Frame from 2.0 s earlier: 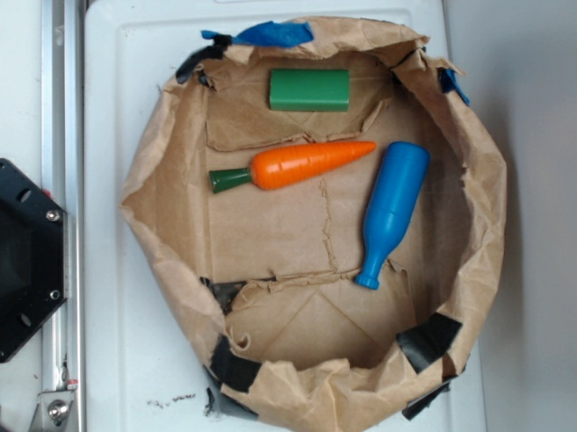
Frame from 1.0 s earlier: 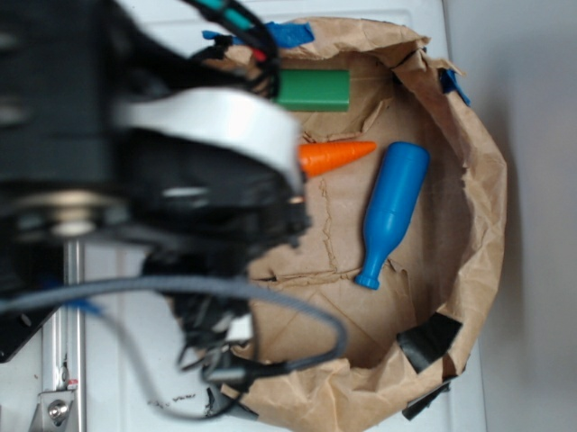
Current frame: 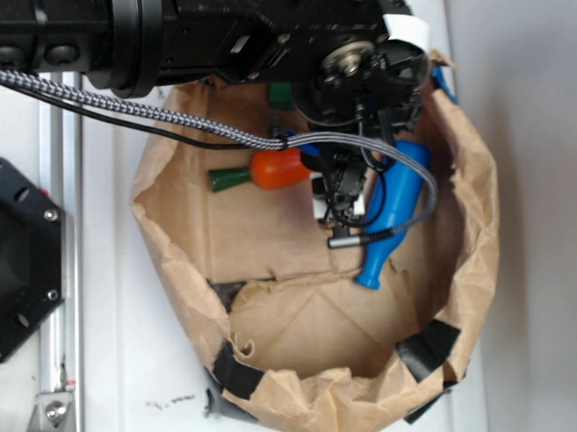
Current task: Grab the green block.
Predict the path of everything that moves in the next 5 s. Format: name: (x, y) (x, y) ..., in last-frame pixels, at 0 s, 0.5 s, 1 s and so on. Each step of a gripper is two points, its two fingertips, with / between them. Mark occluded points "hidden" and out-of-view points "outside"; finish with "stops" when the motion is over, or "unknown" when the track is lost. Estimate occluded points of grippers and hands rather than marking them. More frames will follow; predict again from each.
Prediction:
orange toy carrot: (292, 165) (292, 165) (292, 165) (292, 165) (292, 165) (292, 165) (292, 165) (292, 165) (291, 166) (287, 169) (271, 194)
robot's right gripper: (329, 103)/(339, 187) (322, 84)/(348, 166) (303, 66)/(344, 142) (304, 65)/(344, 142) (304, 80)/(351, 148) (305, 113)/(356, 179) (316, 87)/(367, 150) (311, 53)/(363, 116) (309, 40)/(359, 104) (312, 38)/(350, 105) (315, 41)/(352, 108)

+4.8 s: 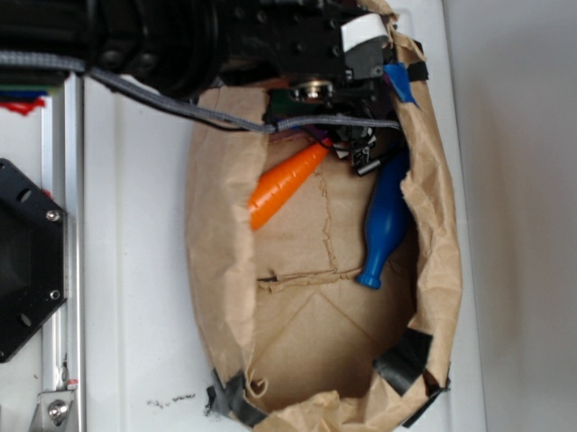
green block: (307, 98) (308, 102) (307, 106) (305, 111) hidden hidden (293, 102) (293, 102) (293, 102) hidden (293, 102)
robot's right gripper: (313, 39)/(350, 106) (320, 44)/(355, 108) (332, 57)/(356, 105) (331, 57)/(355, 105) (310, 85)/(326, 115) (296, 155)/(305, 181) (314, 147)/(326, 184) (323, 71)/(356, 150) (311, 72)/(352, 143) (307, 116)/(348, 188) (313, 88)/(353, 157)

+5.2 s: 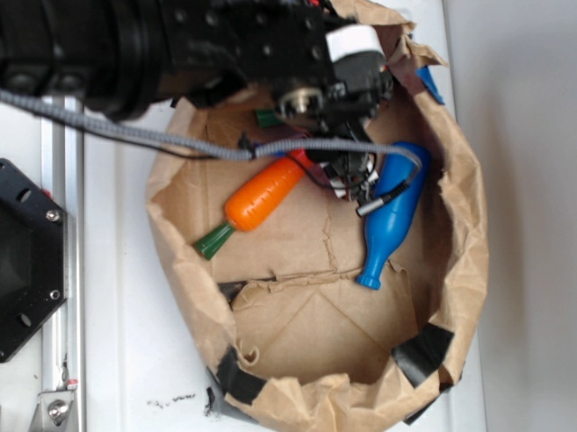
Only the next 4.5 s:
green block: (293, 102) (293, 102) (293, 102) (294, 106) (296, 112) (298, 117) (298, 120) (277, 134) (266, 182) (273, 216)
orange toy carrot: (262, 195) (262, 195) (262, 195) (262, 197) (261, 199) (259, 201) (255, 201) (243, 213) stops
blue toy bottle: (395, 209) (393, 208) (391, 208) (387, 207) (383, 206) (379, 205) (380, 205) (383, 205) stops
robot's right gripper: (311, 75)/(351, 144) (309, 42)/(349, 113) (306, 21)/(347, 92) (299, 25)/(339, 94) (306, 65)/(333, 132) (313, 82)/(329, 137) (313, 82)/(328, 135) (294, 90)/(313, 144) (293, 134)/(318, 196) (305, 177)/(328, 245)

